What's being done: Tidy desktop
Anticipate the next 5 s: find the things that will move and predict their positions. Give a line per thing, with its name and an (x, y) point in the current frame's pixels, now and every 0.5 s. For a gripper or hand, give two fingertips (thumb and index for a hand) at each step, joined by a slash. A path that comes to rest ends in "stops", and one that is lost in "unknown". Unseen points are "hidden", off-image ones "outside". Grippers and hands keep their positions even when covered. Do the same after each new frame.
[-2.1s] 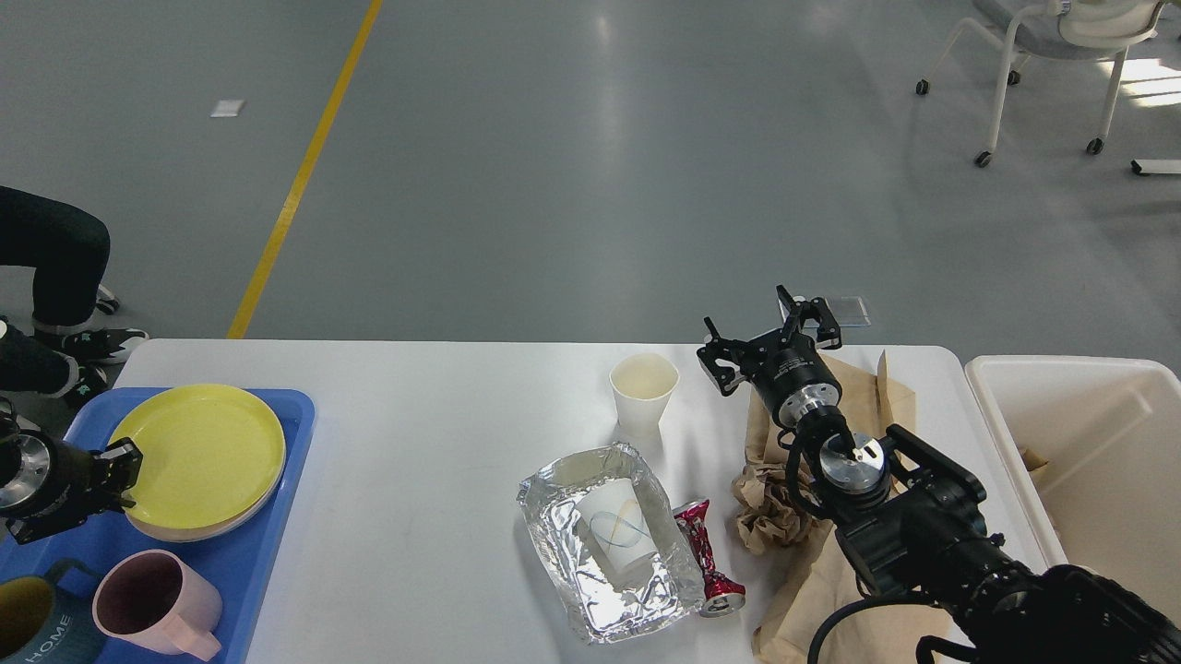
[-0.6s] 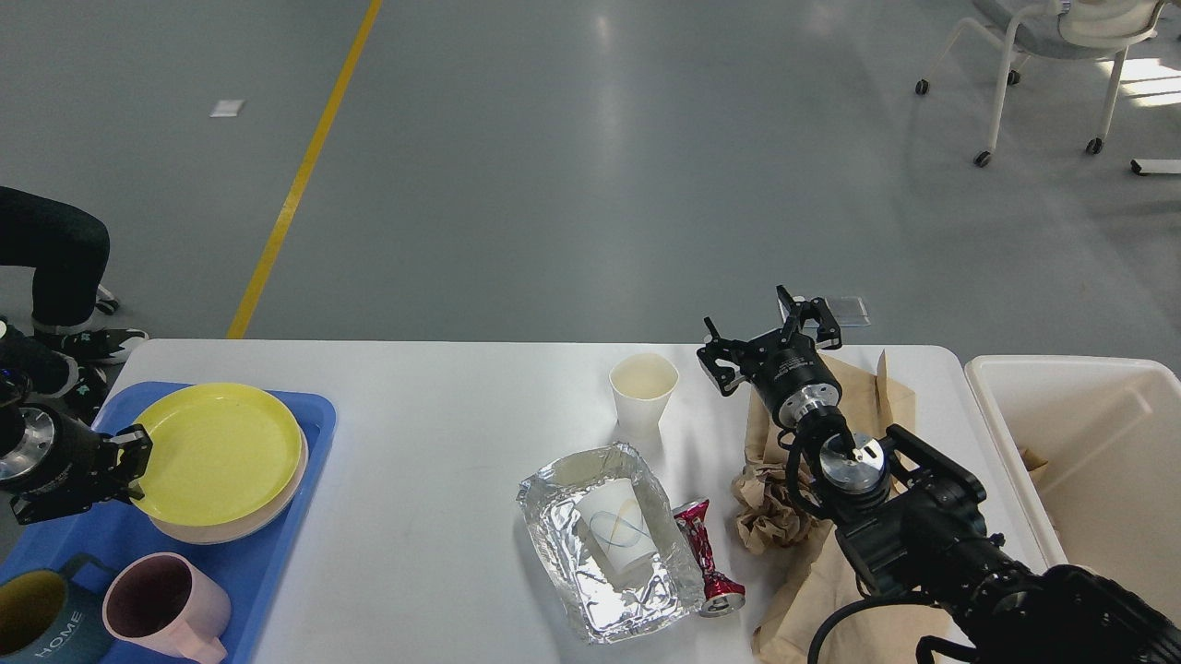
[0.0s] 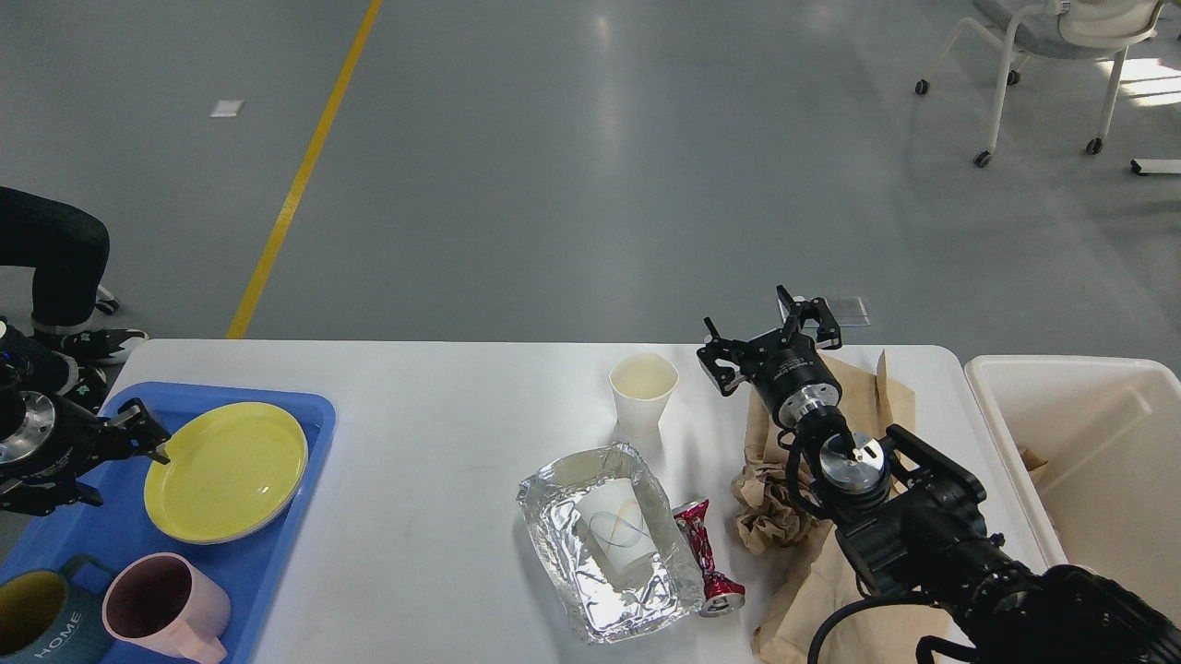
robot's left gripper: (159, 453)/(82, 499) (151, 434)/(75, 482) (72, 219)/(46, 292) (20, 131)/(90, 205) outside/(76, 208) outside/(76, 229) outside/(84, 209) (153, 225)/(226, 269) (198, 271)/(265, 312) (134, 260)/(217, 287) (120, 261)/(206, 285)

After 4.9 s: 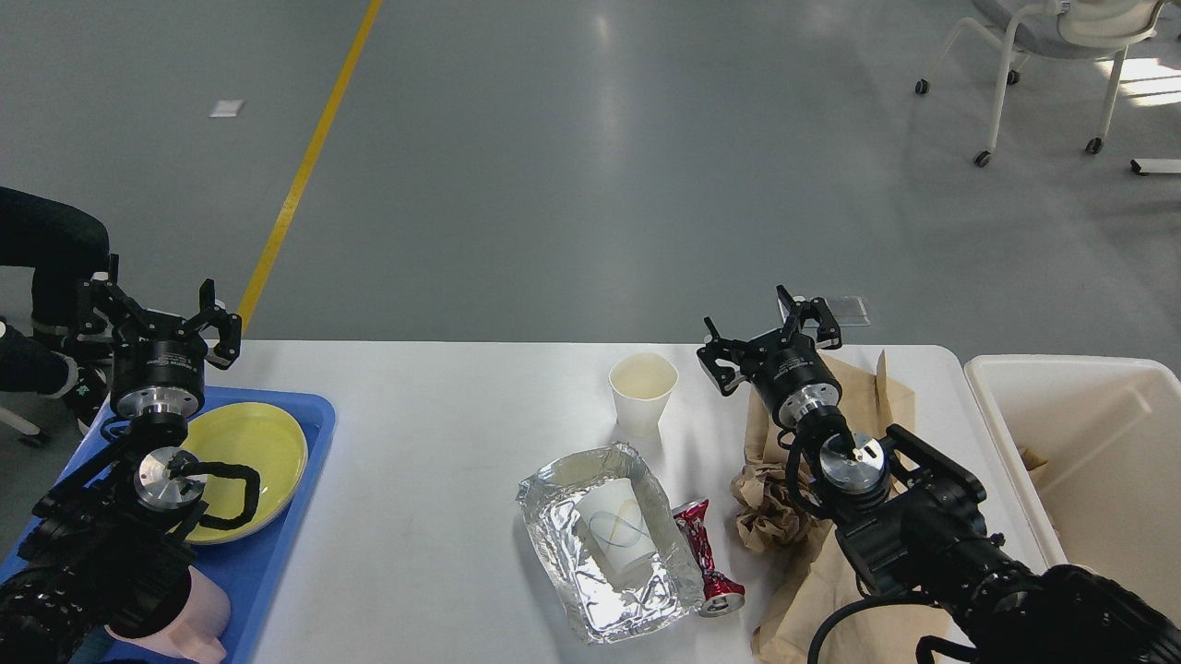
robot's right gripper: (775, 287)/(709, 316) (775, 287)/(709, 316) (775, 287)/(709, 316) (784, 282)/(719, 312) (816, 296)/(750, 325) (819, 310)/(754, 339) (867, 319)/(800, 348) (921, 233)/(847, 266) (900, 168)/(851, 234) (845, 206)/(879, 263) (837, 258)/(905, 284)

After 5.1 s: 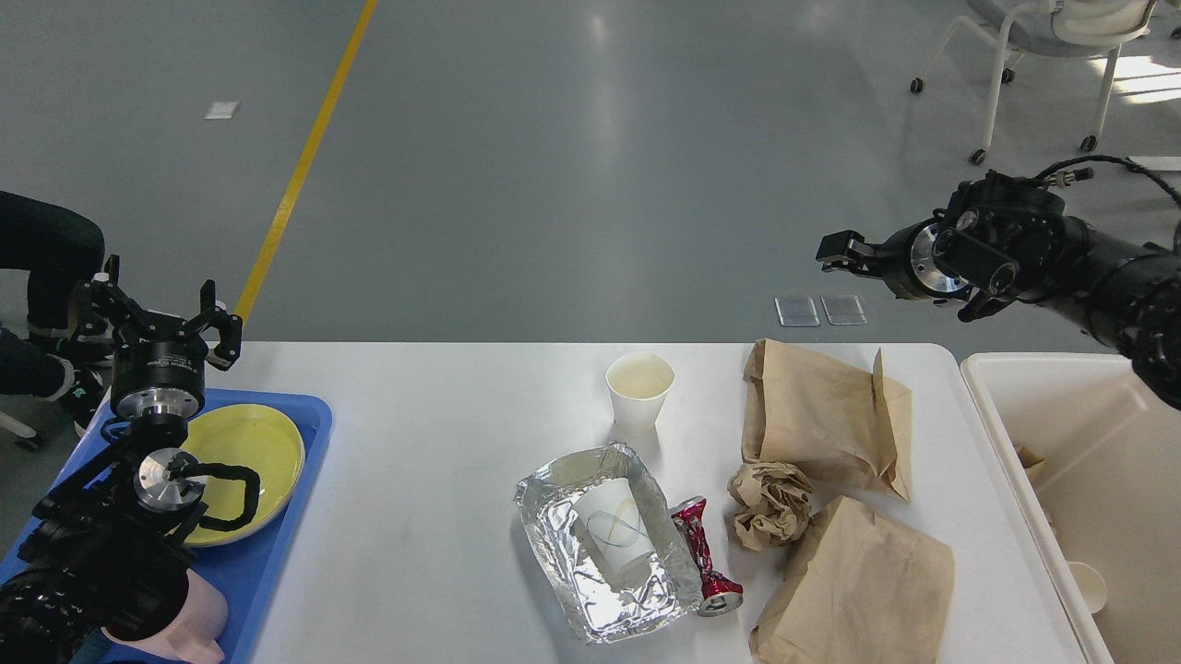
brown paper bag: (830, 419) (830, 419) (830, 419) (830, 419) (830, 419) (833, 415) (860, 367) (936, 333) (1023, 333) (1111, 332) (1129, 485)
robot's right gripper: (825, 268)/(893, 294) (807, 333)/(879, 361) (872, 309)/(952, 335) (856, 413)/(927, 434) (899, 436)/(901, 436) (895, 423)/(895, 423) (916, 362)/(916, 362) (980, 237)/(980, 237) (1044, 161)/(1044, 161) outside outside

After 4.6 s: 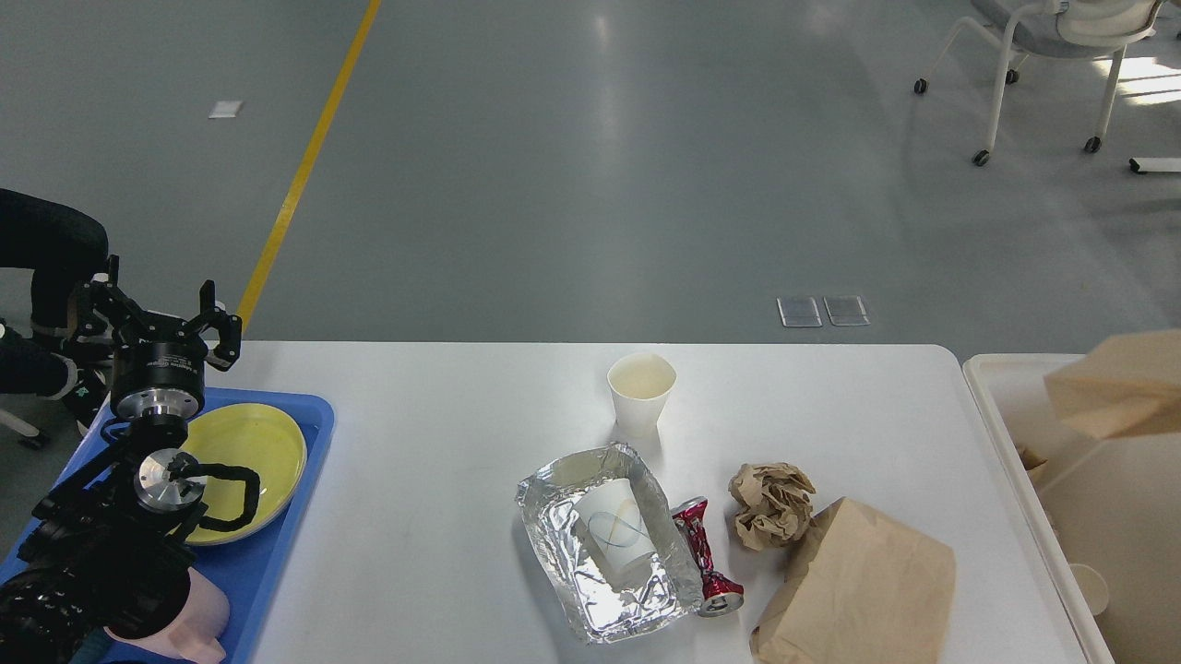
brown paper bag: (1144, 384) (1124, 521) (1114, 596) stops
brown paper bag: (860, 594) (860, 594) (860, 594) (860, 594) (860, 594) (860, 594) (862, 596) (878, 597) (909, 492) (943, 315) (1039, 280)
robot's right gripper: outside outside (997, 278)/(1067, 315) (805, 301)/(882, 318) (761, 385)/(848, 396) (781, 516)/(863, 533) (800, 554)/(872, 572) (858, 575)/(858, 575) (896, 435)/(896, 435) (914, 182)/(914, 182) (1086, 245)/(1086, 245)

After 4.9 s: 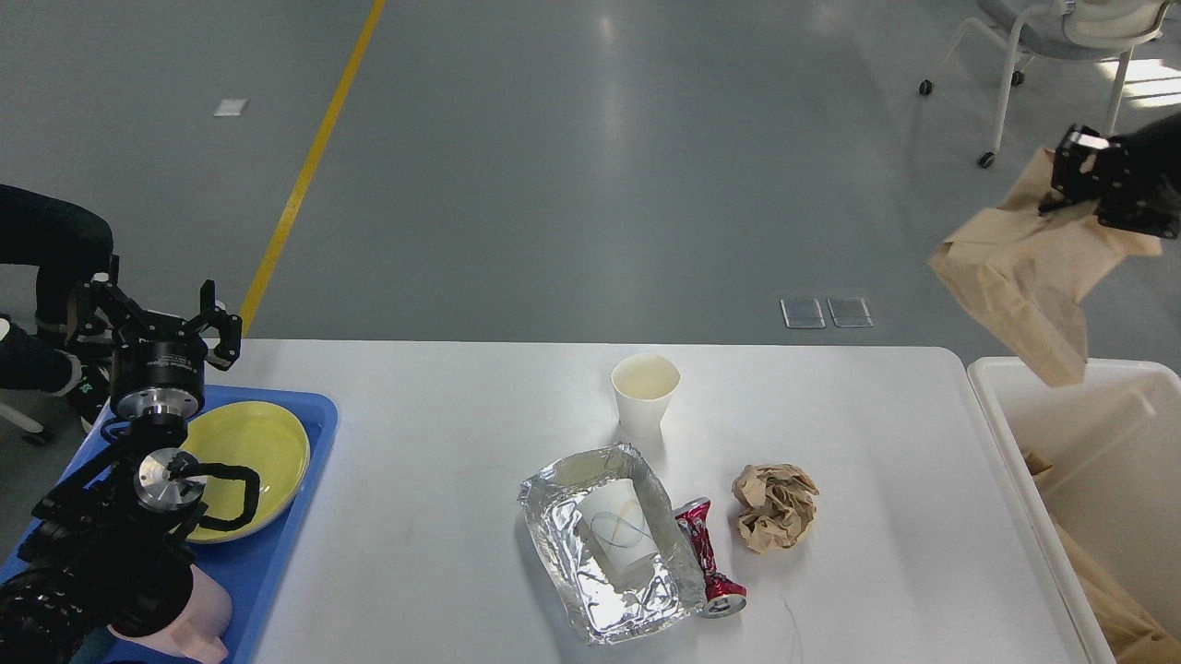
brown paper bag: (1035, 264) (1056, 359) (1076, 453) (1091, 521) stops
robot's right gripper: (1040, 198)/(1040, 198) outside outside (991, 261)/(1056, 306) (861, 225)/(938, 263) (774, 265)/(850, 300) (667, 367)/(733, 397) (654, 367)/(716, 397) (654, 370)/(712, 403) (652, 381)/(700, 410) (679, 401)/(679, 401)

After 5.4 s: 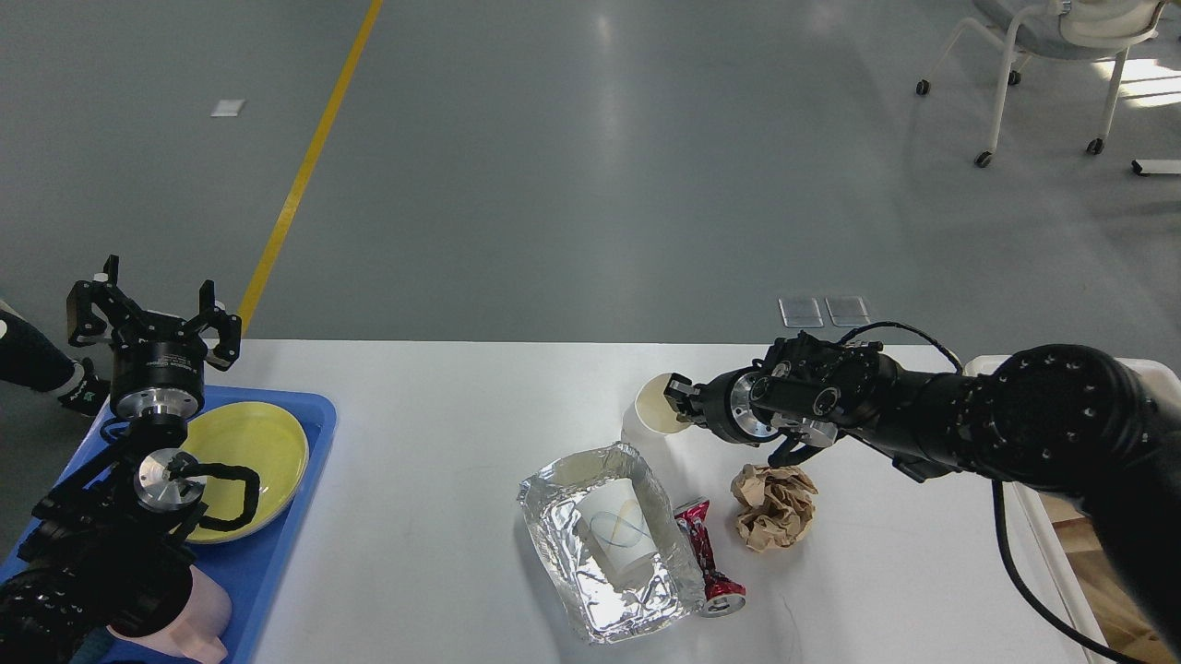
white paper cup: (659, 409) (790, 322) (920, 235) (1098, 372) (1044, 478) hidden hidden hidden hidden hidden hidden
crumpled brown paper ball: (773, 505) (773, 505) (773, 505) (773, 505) (773, 505) (773, 505) (773, 505) (772, 505) (766, 505) (754, 507) (742, 504)
person's hand: outside outside outside outside outside outside outside outside (94, 98)/(83, 105) (149, 89)/(140, 98) (238, 76)/(229, 83)
robot's right gripper: (689, 411)/(689, 411) (782, 264)/(782, 264) (945, 181)/(945, 181) (1137, 363)/outside (1135, 392)/outside (935, 243)/(999, 286) (796, 313)/(878, 344) (792, 402)/(868, 437) (761, 465)/(823, 506) (736, 484)/(779, 518) (749, 499)/(749, 499)

